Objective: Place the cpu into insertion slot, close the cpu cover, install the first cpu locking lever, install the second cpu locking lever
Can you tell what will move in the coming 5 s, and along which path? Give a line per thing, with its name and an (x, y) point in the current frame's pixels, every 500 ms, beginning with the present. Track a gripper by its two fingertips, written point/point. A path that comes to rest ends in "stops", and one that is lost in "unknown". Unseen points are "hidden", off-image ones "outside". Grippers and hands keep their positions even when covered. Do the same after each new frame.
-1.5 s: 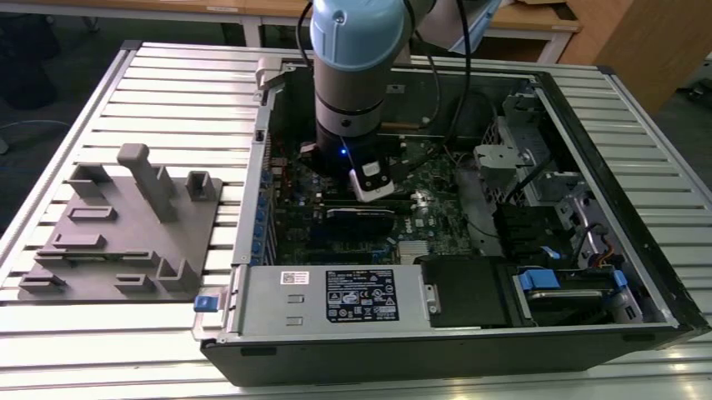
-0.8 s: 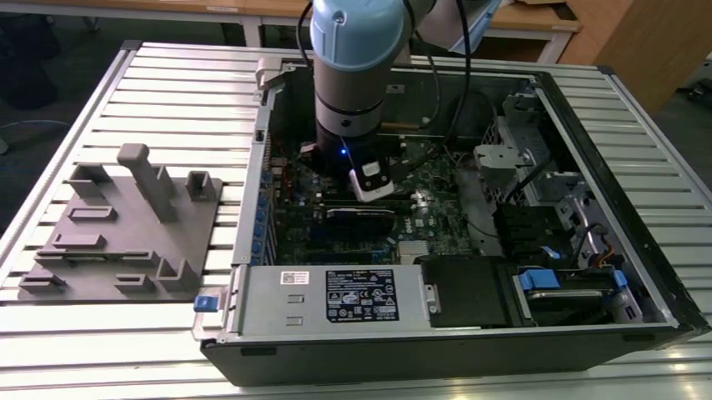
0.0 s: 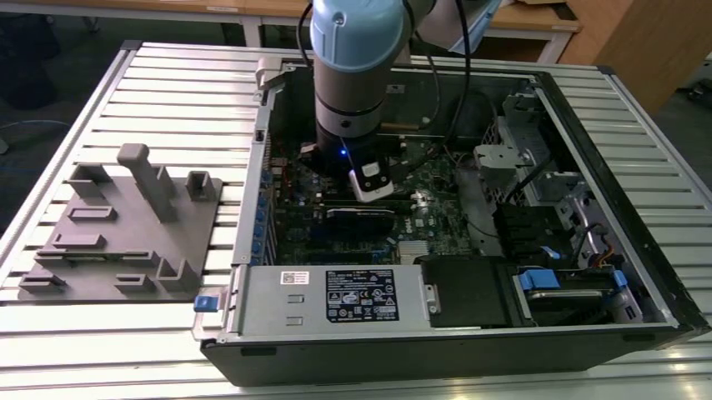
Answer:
gripper: (343, 195)/(343, 195) (343, 195)/(343, 195) (343, 196)/(343, 196) (343, 196)/(343, 196) (343, 193)/(343, 193) (344, 190)/(343, 190) (344, 185)/(343, 185) (344, 184)/(343, 184) (344, 187)/(344, 187) (348, 187)/(347, 187) (360, 187)/(360, 187)

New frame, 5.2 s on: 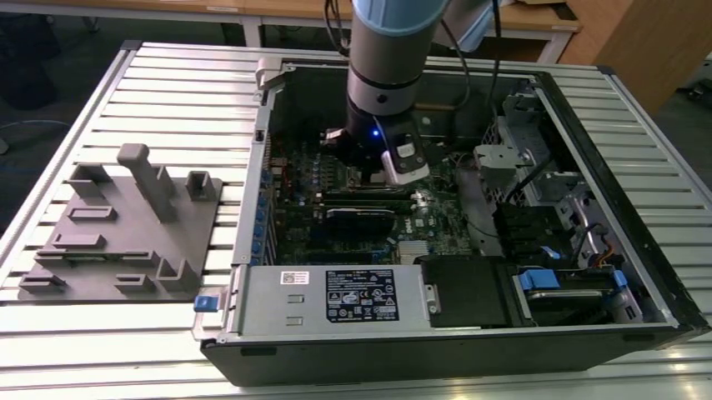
gripper: (365, 187)/(365, 187) (369, 185)/(368, 185) (368, 179)/(367, 179) (368, 176)/(367, 176) stops

